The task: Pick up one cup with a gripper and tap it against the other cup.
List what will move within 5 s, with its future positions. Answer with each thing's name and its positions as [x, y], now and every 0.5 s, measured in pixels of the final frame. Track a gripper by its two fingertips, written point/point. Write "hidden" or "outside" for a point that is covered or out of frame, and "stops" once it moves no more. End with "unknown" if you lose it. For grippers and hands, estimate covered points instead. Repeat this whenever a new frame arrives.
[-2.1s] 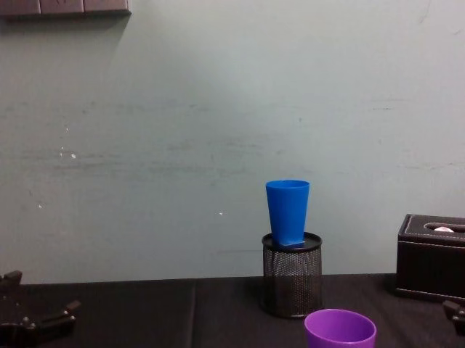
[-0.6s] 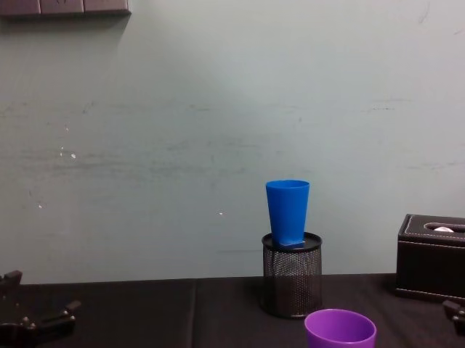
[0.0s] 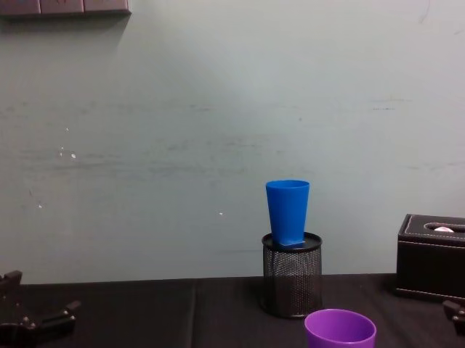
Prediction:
right gripper: [447, 307]/[464, 281] [462, 283]/[464, 261] outside [374, 347]/[416, 339] [352, 347]/[396, 334] [315, 347]/[362, 326] [306, 347]/[351, 323] [304, 347]/[346, 323] [307, 347]/[344, 326] stops

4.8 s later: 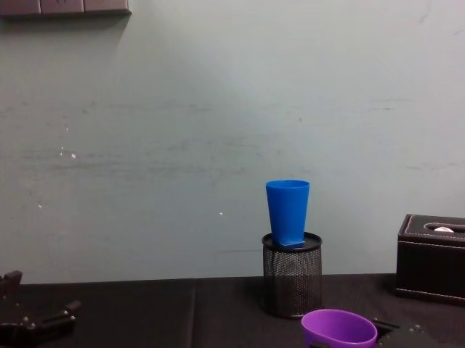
purple plastic cup: [339, 346] [339, 346] [331, 313] [322, 258] [321, 243] [321, 244] [321, 244] [321, 245] [321, 245] [319, 229] [297, 186]
right gripper: [311, 347]/[341, 328] [311, 347]/[341, 328] [304, 304]/[335, 285] [295, 240]/[326, 226] [294, 225]/[324, 212] [294, 226]/[324, 213] [294, 226]/[324, 213] [294, 227]/[324, 213] [294, 227]/[324, 214] [291, 211]/[321, 199] [272, 168]/[299, 161]

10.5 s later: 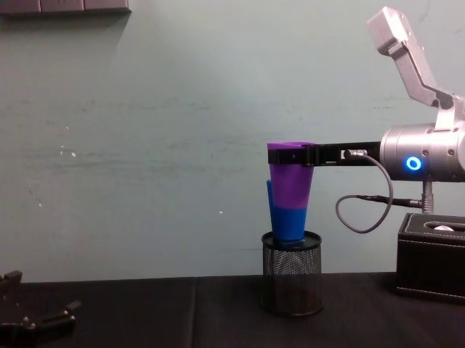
purple plastic cup: [291, 174] [291, 174] [291, 174] [289, 173] [289, 172] [294, 185] [304, 216] [313, 248] [316, 253] [317, 251] [319, 261]
right gripper: [270, 157]/[293, 153] [270, 157]/[293, 153] [270, 157]/[293, 153] [268, 155]/[292, 152] [267, 154]/[291, 150] [271, 167]/[297, 160] [279, 199]/[307, 188] [288, 231]/[316, 216] [290, 236]/[319, 220] [290, 235]/[320, 219] [293, 245]/[322, 228]

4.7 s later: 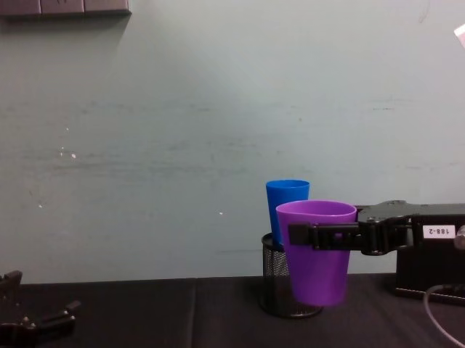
purple plastic cup: [317, 251] [321, 268] [325, 285] [329, 303] [333, 323] [335, 335] [336, 341] [336, 343] [340, 343] stops
right gripper: [291, 234]/[320, 218] [295, 253]/[324, 235] [298, 271]/[327, 252] [303, 290]/[331, 270] [309, 313]/[336, 292] [311, 330]/[339, 307] [312, 342]/[339, 318] [311, 347]/[338, 322] [307, 347]/[344, 315] [307, 347]/[344, 315] [311, 332]/[349, 301]

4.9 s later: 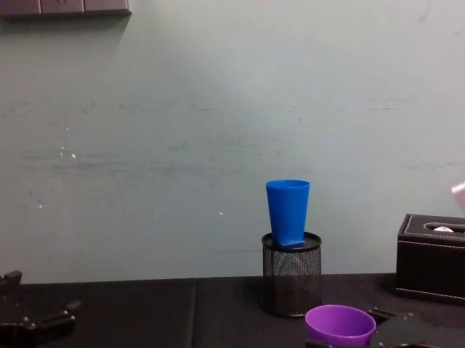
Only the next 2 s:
right gripper: [307, 347]/[344, 315] [327, 267]/[367, 246] [386, 283]/[445, 263] [391, 313]/[449, 287] [392, 311]/[450, 285]

